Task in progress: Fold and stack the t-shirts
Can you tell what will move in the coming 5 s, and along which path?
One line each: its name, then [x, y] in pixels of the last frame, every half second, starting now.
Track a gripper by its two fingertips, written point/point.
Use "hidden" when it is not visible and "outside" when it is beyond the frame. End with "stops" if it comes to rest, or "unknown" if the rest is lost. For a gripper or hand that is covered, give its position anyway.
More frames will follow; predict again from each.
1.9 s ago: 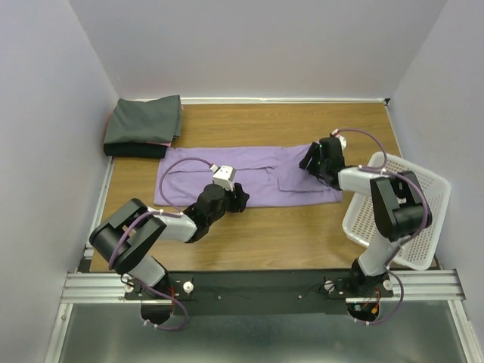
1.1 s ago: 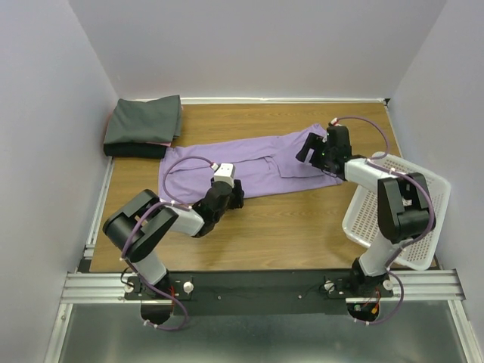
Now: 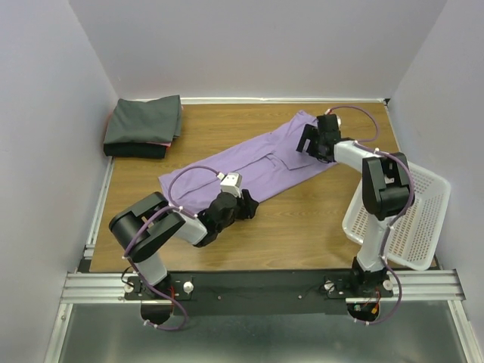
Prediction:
purple t-shirt: [247, 166] [251, 162] [249, 165] [248, 168] [249, 168] [254, 175] [257, 171] [259, 171] [261, 173] [264, 173] [270, 176]
robot's left gripper: [247, 201]/[258, 202] [259, 204]/[270, 205] [260, 195]/[272, 197] [238, 212]/[250, 213] [241, 221]/[253, 221] [266, 234]/[278, 235] [280, 236]/[291, 239] [282, 224]/[294, 227] [242, 226]/[255, 227] [251, 228]/[264, 228] [272, 240]/[285, 242]
robot's right gripper: [299, 149]/[319, 156] [293, 133]/[312, 139] [287, 129]/[306, 134] [276, 134]/[296, 137] [270, 151]/[289, 154] [271, 145]/[290, 148] [271, 135]/[289, 137] [274, 141]/[293, 143] [267, 149]/[287, 150] [267, 156]/[286, 158] [269, 150]/[288, 152]

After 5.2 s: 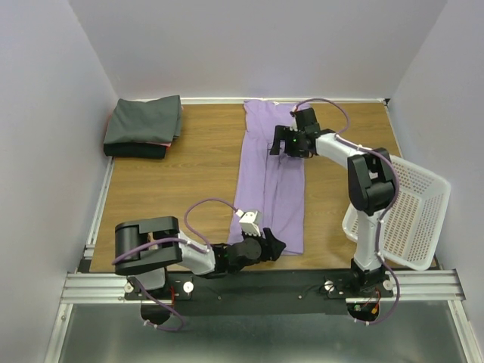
purple t-shirt: [273, 178] [273, 178] [273, 178] [273, 178] [273, 178] [273, 178] [273, 178] [273, 177] [274, 172] [275, 160] [275, 155]
robot's left gripper: [272, 242]/[285, 244] [261, 229]/[274, 231] [228, 233]/[244, 233] [226, 235]/[241, 233] [224, 236]/[240, 233] [226, 236]/[240, 234] [233, 240]/[237, 239] [237, 239]/[237, 239] [246, 219]/[246, 219] [244, 194]/[244, 194] [246, 166]/[246, 166]
robot's right gripper: [271, 153]/[291, 155] [280, 175]/[302, 176] [287, 224]/[307, 226] [293, 243]/[308, 245] [299, 249]/[302, 250] [302, 250]/[302, 250] [304, 250]/[304, 250] [304, 246]/[304, 246] [299, 228]/[299, 228] [294, 199]/[294, 199] [302, 167]/[302, 167]

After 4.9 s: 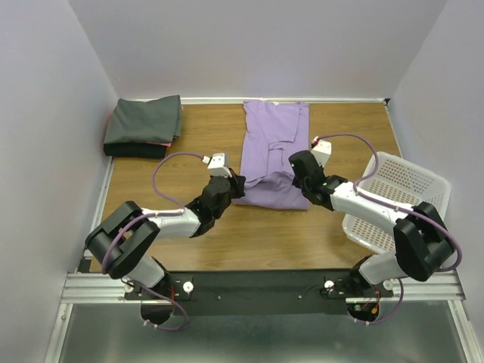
robot's left gripper: [244, 177]/[244, 177] [250, 151]/[250, 151] [249, 146]/[250, 146] [231, 143]/[250, 142] [227, 170]/[246, 170] [228, 175]/[245, 176] [229, 181]/[244, 181] [231, 183]/[245, 184] [242, 188]/[242, 188] stops
robot's right gripper: [300, 175]/[300, 175] [303, 160]/[303, 160] [303, 154]/[304, 154] [292, 141]/[313, 146] [299, 170]/[320, 177] [300, 185]/[318, 191] [300, 191]/[316, 197] [301, 193]/[310, 196] [304, 195]/[305, 195] [307, 190]/[307, 190] [316, 185]/[316, 185]

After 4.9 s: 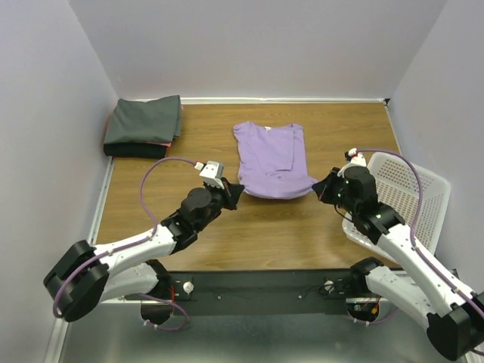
purple t-shirt: [272, 161] [271, 171] [271, 169] [273, 168] [274, 164] stops
robot's left gripper: [243, 186]/[243, 186] [245, 199]/[245, 199] [242, 189]/[242, 189] [238, 169]/[238, 169] [238, 152]/[238, 152] [239, 147]/[239, 147] [226, 138]/[244, 137] [220, 148]/[239, 148] [231, 165]/[248, 166] [235, 164]/[252, 163] [239, 161]/[256, 159]
robot's right gripper: [315, 185]/[315, 185] [320, 188]/[320, 188] [316, 170]/[316, 170] [311, 146]/[311, 146] [308, 133]/[308, 133] [305, 130]/[305, 130] [290, 119]/[311, 122] [285, 128]/[306, 130] [276, 155]/[293, 156] [275, 162]/[291, 163] [274, 162]/[291, 163]

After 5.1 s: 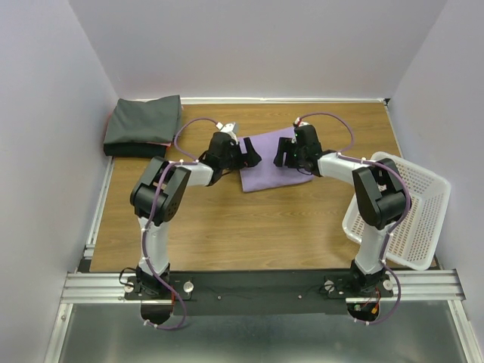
purple t-shirt: [274, 160] [275, 160] [267, 163] [245, 161] [222, 142] [196, 126] [185, 104] [175, 96] [164, 105] [156, 115] [149, 121]
robot's left gripper: [242, 161]/[260, 159] [256, 166]/[256, 166] [249, 168]/[249, 168] [224, 156]/[224, 156] [206, 122]/[206, 122] [183, 106]/[183, 106] [169, 88]/[169, 88] [158, 80]/[158, 80] [145, 92]/[145, 92] [129, 102]/[129, 102] [100, 100]/[118, 99]

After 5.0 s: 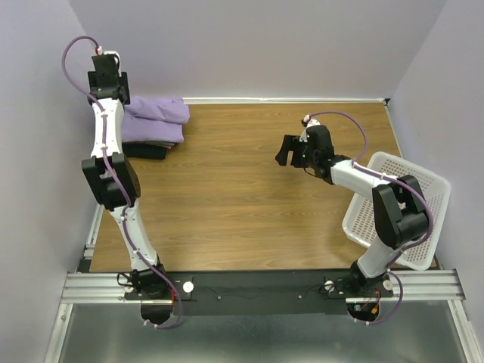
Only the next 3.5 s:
robot's left gripper: [100, 100]/[118, 99] [166, 103]/[181, 106] [168, 110]/[178, 111] [168, 109]/[168, 109] [156, 98]/[156, 98] [157, 96]/[157, 96] [150, 87]/[167, 89] [144, 87]/[168, 86]

